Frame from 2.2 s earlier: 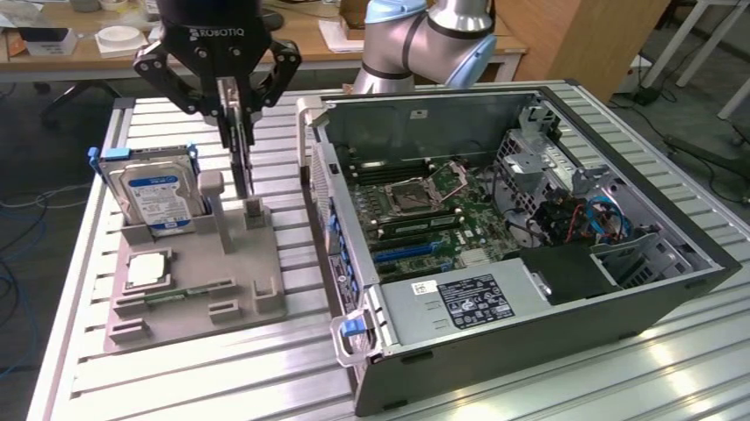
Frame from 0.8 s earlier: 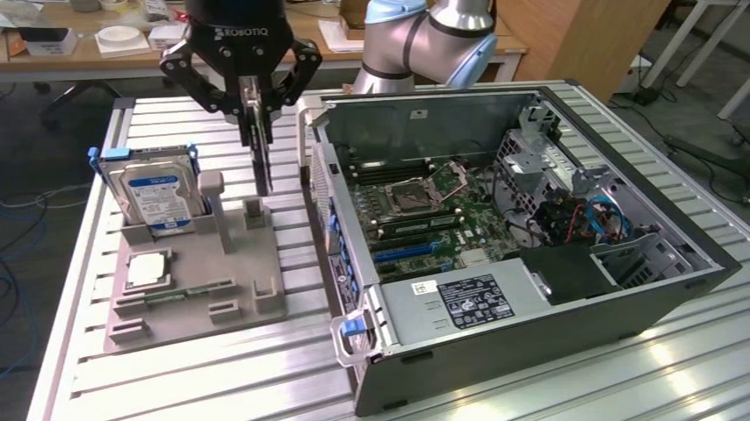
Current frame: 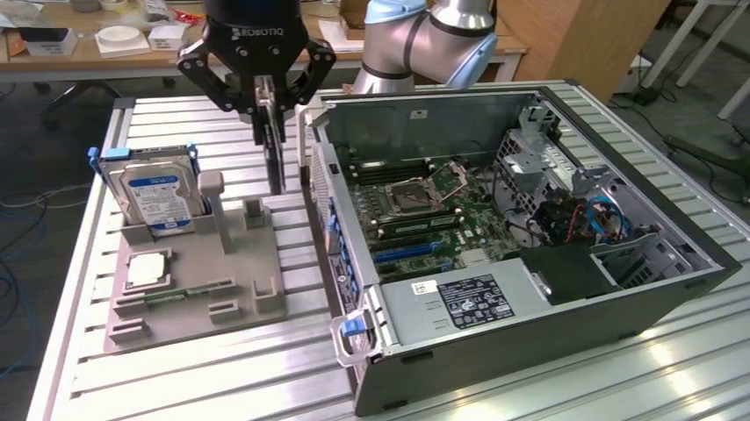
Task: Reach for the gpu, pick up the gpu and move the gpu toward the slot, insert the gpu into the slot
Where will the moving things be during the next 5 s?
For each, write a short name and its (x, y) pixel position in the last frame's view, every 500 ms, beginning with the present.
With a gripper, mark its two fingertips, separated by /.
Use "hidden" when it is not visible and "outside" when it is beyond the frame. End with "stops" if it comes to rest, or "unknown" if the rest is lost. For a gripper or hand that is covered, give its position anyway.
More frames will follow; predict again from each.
graphics card: (272, 141) (280, 141) (288, 140) (297, 140) (305, 139) (314, 139) (322, 138) (330, 137) (339, 136) (347, 136) (354, 135)
gripper: (277, 143)/(261, 145) (285, 142)/(269, 144) (293, 141)/(277, 143) (300, 141)/(284, 142) (308, 140)/(292, 142) (315, 139)/(300, 141) (322, 138)/(307, 140) (330, 138)/(314, 139) (338, 137)/(323, 138) (346, 136)/(331, 138) (351, 135)/(336, 137)

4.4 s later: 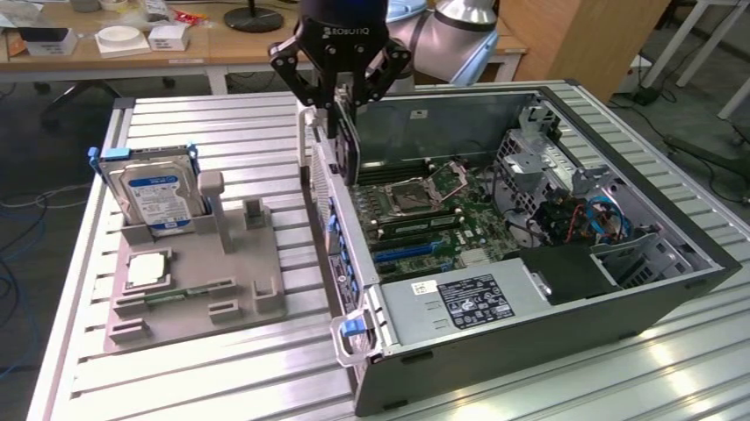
graphics card: (346, 136) (353, 135) (360, 134) (367, 134) (374, 133) (384, 133) (394, 132) (403, 131) (413, 130) (422, 129) (432, 128)
gripper: (345, 136)/(330, 138) (350, 136)/(335, 137) (355, 135)/(340, 137) (363, 134)/(348, 136) (373, 134)/(358, 135) (384, 132)/(369, 134) (392, 132)/(378, 133) (402, 131)/(387, 132) (411, 130)/(397, 131) (419, 129)/(405, 130) (427, 128)/(414, 129)

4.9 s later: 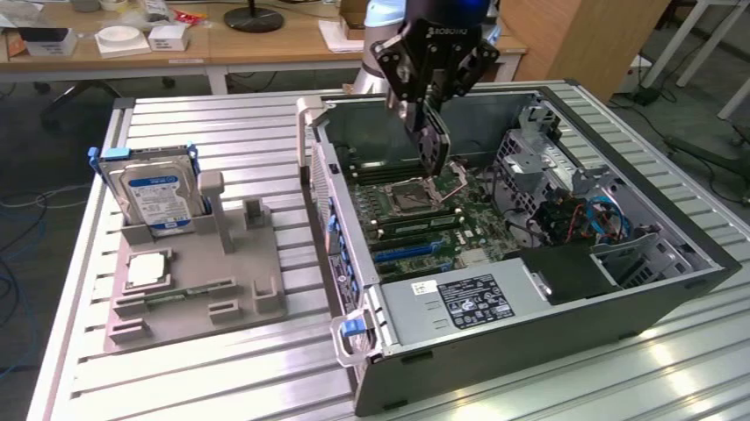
graphics card: (430, 129) (439, 128) (448, 127) (458, 126) (467, 125) (476, 124) (483, 123) stops
gripper: (426, 128)/(412, 130) (435, 127)/(421, 129) (445, 126)/(432, 128) (455, 125)/(442, 126) (464, 124)/(451, 126) (473, 123)/(460, 125) (482, 122)/(470, 124) stops

